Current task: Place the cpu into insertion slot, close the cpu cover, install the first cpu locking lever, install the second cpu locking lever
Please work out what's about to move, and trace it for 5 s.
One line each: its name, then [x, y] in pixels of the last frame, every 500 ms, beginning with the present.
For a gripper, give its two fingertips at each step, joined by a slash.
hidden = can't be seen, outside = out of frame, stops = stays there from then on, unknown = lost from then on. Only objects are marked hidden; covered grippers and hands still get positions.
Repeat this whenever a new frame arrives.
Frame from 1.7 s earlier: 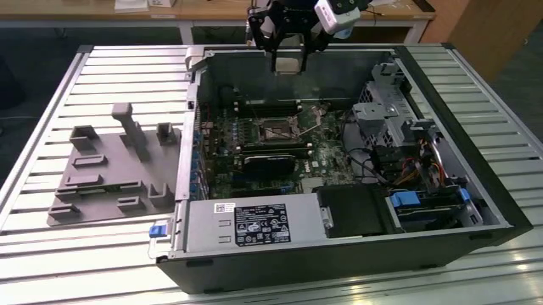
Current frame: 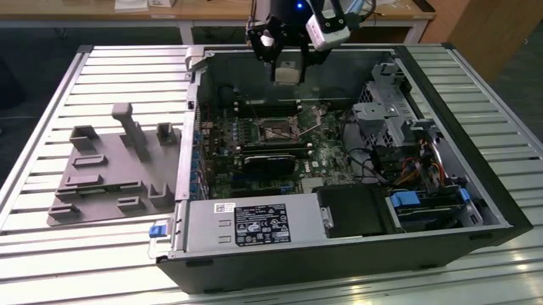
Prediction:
silver square CPU: [287, 76] [287, 79] [288, 82] [287, 85] [287, 87] [287, 89] [287, 92] [288, 94] stops
gripper: [298, 84]/[275, 83] [299, 88]/[275, 86] [299, 92]/[276, 88] [299, 94]/[277, 89] [299, 97]/[278, 90] [299, 100]/[279, 92] [299, 103]/[280, 94] [299, 105]/[281, 95] [299, 107]/[282, 95] stops

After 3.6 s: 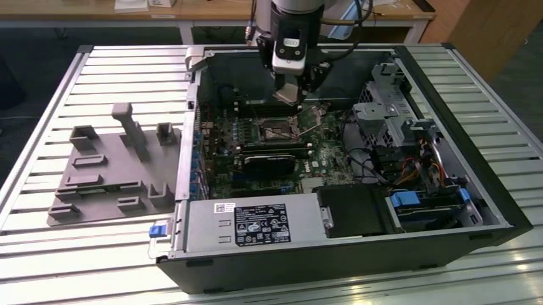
silver square CPU: [288, 95] [288, 96] [288, 97] [288, 98] [288, 99] [288, 101] [288, 103] [288, 104] [288, 106] [286, 108] [283, 110]
gripper: [299, 105]/[281, 95] [299, 107]/[282, 96] [299, 109]/[283, 96] [298, 110]/[284, 97] [298, 112]/[286, 98] [297, 113]/[287, 99] [297, 115]/[288, 100] [295, 117]/[288, 102] [294, 120]/[288, 104] [292, 122]/[287, 106] [287, 123]/[284, 108]

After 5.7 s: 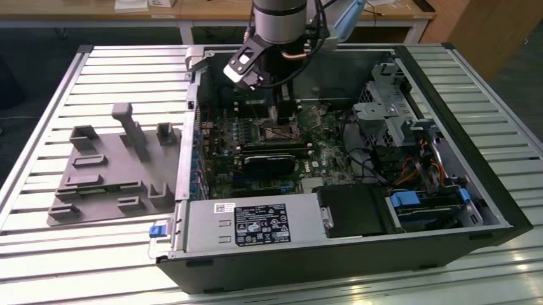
silver square CPU: [280, 114] [279, 117] [279, 120] [278, 122] [277, 125] stops
gripper: [283, 127]/[280, 111] [282, 130]/[279, 114] [281, 133]/[279, 117] [281, 135]/[278, 120] [280, 138]/[277, 123] stops

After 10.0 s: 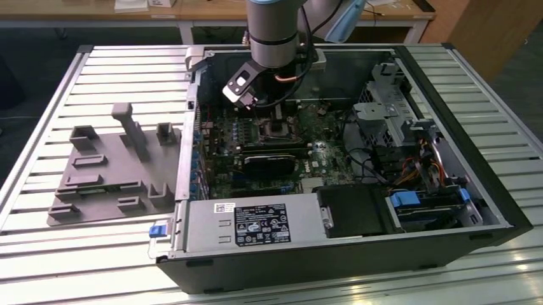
gripper: [277, 133]/[276, 129] [276, 131]/[276, 131] [278, 131]/[278, 131] [279, 132]/[279, 131] [279, 132]/[279, 132] [279, 132]/[279, 132] [279, 131]/[279, 131] [279, 128]/[279, 128] [280, 125]/[280, 125] [280, 121]/[280, 121] [281, 118]/[281, 118]

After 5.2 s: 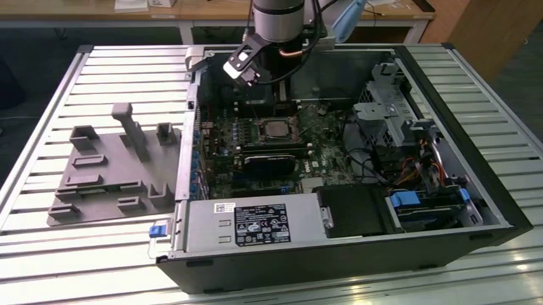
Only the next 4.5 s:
gripper: [281, 117]/[281, 117] [281, 116]/[281, 115] [281, 116]/[281, 115] [281, 116]/[281, 115] [281, 115]/[281, 115] [281, 114]/[281, 114] [283, 114]/[283, 114] [290, 114]/[290, 114] [299, 113]/[299, 113] [307, 113]/[307, 113]

